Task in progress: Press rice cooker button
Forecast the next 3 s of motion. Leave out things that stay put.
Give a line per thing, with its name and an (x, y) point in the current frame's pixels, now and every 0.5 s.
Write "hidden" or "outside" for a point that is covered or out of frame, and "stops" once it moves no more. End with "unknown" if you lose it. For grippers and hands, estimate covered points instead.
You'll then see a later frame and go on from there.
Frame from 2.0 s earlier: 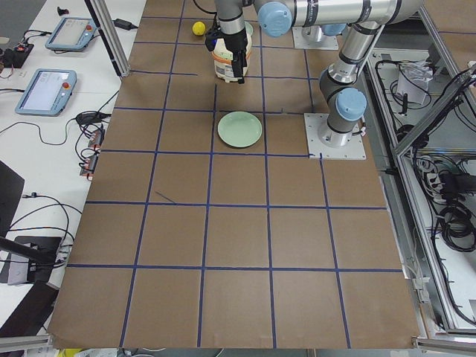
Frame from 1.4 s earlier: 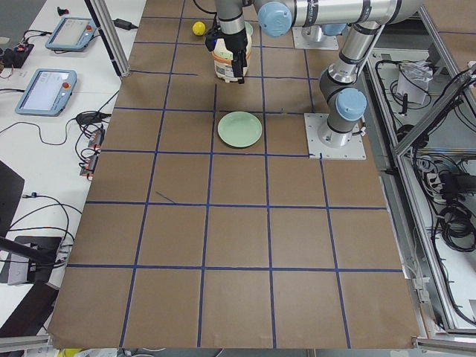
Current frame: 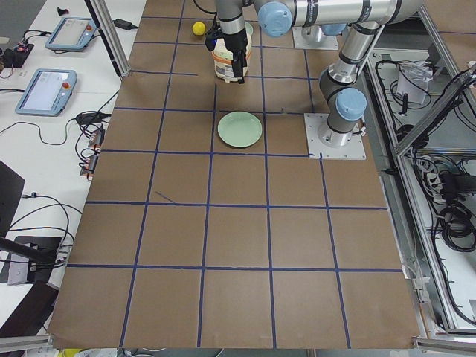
white rice cooker lid: (231, 46) (231, 46) (231, 46) (228, 40) (225, 34) (223, 29) (223, 29)

